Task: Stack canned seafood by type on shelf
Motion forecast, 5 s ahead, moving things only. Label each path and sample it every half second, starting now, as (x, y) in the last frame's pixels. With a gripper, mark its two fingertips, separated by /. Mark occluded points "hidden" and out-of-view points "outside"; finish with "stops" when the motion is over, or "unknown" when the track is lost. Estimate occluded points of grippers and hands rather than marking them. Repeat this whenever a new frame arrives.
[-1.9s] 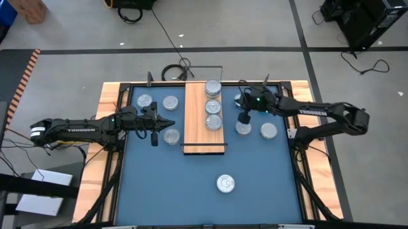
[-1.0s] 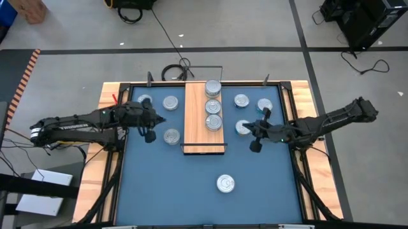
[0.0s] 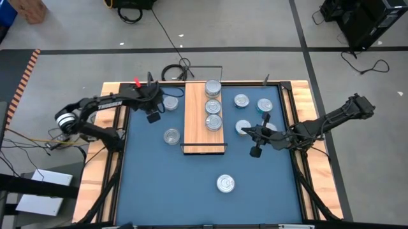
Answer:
robot's left gripper: (151, 103)/(153, 107) (148, 101)/(150, 105) (147, 102)/(149, 105) (145, 107)/(145, 107) (144, 112)/(144, 112) (148, 118)/(148, 118) (170, 106)/(170, 106) (192, 104)/(192, 104) (204, 108)/(204, 108) (211, 110)/(211, 110) (211, 109)/(211, 109)

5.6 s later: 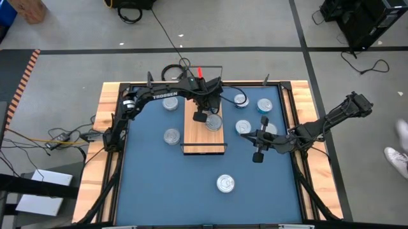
robot's left gripper: (208, 107)/(208, 107) (208, 104)/(207, 108) (219, 104)/(219, 105) (237, 103)/(237, 103) (239, 107)/(239, 107) (229, 109)/(229, 109) (197, 128)/(197, 128) (184, 148)/(184, 148) (184, 148)/(184, 148) (179, 142)/(179, 142) (170, 126)/(170, 126)

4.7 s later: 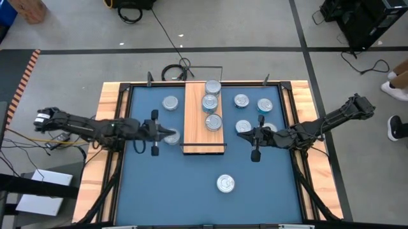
blue-and-white seafood can: (171, 137) (171, 137) (172, 142) (171, 160) (171, 176) (173, 184) (174, 186) (174, 187) (173, 184) (173, 185) (178, 182)
robot's left gripper: (176, 133)/(176, 133) (171, 128)/(171, 128) (171, 138)/(171, 138) (166, 156)/(166, 156) (169, 171)/(169, 171) (172, 180)/(172, 180) (168, 191)/(167, 192) (168, 190)/(165, 195) (168, 190)/(167, 192) (168, 193)/(168, 193) (174, 193)/(174, 193)
robot's right gripper: (237, 135)/(237, 135) (237, 131)/(237, 131) (238, 132)/(238, 132) (239, 132)/(239, 131) (229, 146)/(229, 146) (220, 163)/(220, 163) (214, 169)/(214, 169) (213, 169)/(213, 169) (213, 169)/(213, 169) (214, 170)/(214, 169) (215, 174)/(215, 172)

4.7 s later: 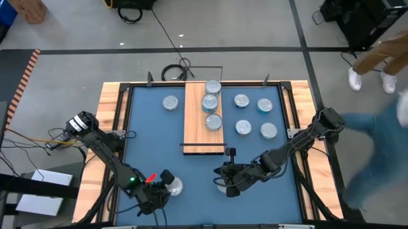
blue-and-white seafood can: (173, 186) (180, 179) (194, 176) (203, 173) (205, 174) (205, 175) (204, 176) (204, 177) (206, 169) (210, 157) (213, 144)
robot's left gripper: (170, 195)/(170, 195) (177, 188)/(177, 188) (195, 184)/(195, 184) (201, 177)/(201, 177) (203, 177)/(203, 177) (204, 177)/(203, 178) (203, 171)/(201, 178) (193, 167)/(191, 174) (187, 161)/(185, 169) (178, 156)/(177, 163) (178, 156)/(177, 163)
robot's right gripper: (214, 172)/(214, 170) (215, 175)/(215, 171) (214, 180)/(214, 172) (209, 182)/(209, 169) (207, 179)/(206, 169) (207, 179)/(206, 173) (208, 182)/(207, 176) (208, 182)/(208, 175) (207, 183)/(206, 176) (209, 168)/(209, 162) (223, 140)/(223, 134)

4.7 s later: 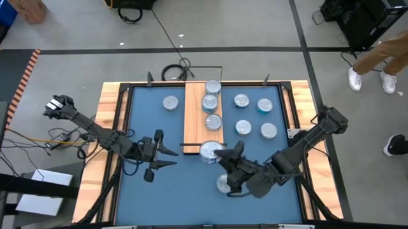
blue-and-white seafood can: (211, 152) (215, 138) (218, 124) (221, 116) (219, 118) (217, 119) stops
robot's right gripper: (215, 158)/(215, 152) (225, 132)/(225, 126) (222, 122)/(221, 117) (224, 119)/(224, 113) (224, 121)/(224, 115) (220, 121)/(219, 116) (220, 123)/(218, 116) (220, 124)/(218, 114) (218, 126)/(216, 116) (216, 129)/(213, 117) (215, 129)/(213, 118)

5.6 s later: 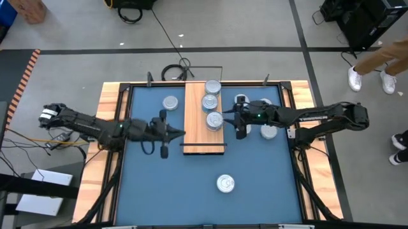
robot's left gripper: (185, 133)/(185, 133) (187, 113)/(187, 113) (190, 106)/(190, 106) (193, 107)/(193, 107) (197, 109)/(197, 109) (198, 109)/(198, 109) (199, 108)/(199, 108) (201, 107)/(201, 107) stops
robot's right gripper: (223, 119)/(223, 112) (226, 110)/(226, 110) (226, 106)/(226, 105) (222, 105)/(222, 105) (220, 107)/(220, 107) (221, 107)/(221, 107) (221, 106)/(221, 106) (222, 103)/(222, 103) (223, 104)/(223, 104) stops

